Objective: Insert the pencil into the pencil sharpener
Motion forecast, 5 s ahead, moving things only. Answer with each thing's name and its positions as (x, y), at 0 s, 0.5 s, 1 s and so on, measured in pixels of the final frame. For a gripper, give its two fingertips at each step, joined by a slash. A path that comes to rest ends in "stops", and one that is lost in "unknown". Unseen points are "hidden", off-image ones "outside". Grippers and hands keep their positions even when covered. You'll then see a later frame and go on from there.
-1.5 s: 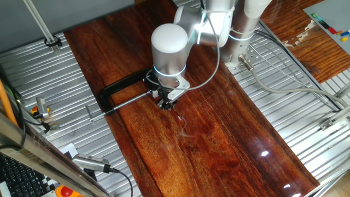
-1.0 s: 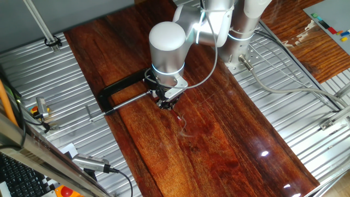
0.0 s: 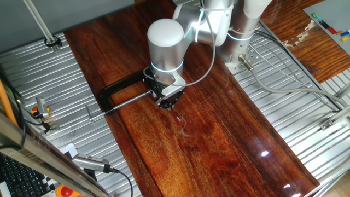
red pencil: (171, 109) (171, 108) (171, 108) (171, 107) (170, 105) (168, 102) stops
gripper: (171, 108)/(170, 108) (171, 107)/(170, 108) (171, 108)/(170, 108) (171, 106)/(170, 107) (170, 103)/(169, 104) (168, 101)/(167, 102) (165, 100)/(164, 100) (165, 99)/(164, 100) (169, 102)/(163, 106) (168, 102)/(160, 106) (159, 101)/(158, 101)

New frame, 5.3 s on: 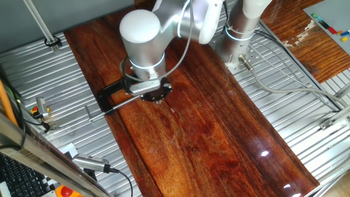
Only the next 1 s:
gripper: (158, 101)/(158, 101) (150, 94)/(150, 94) (137, 87)/(137, 87)

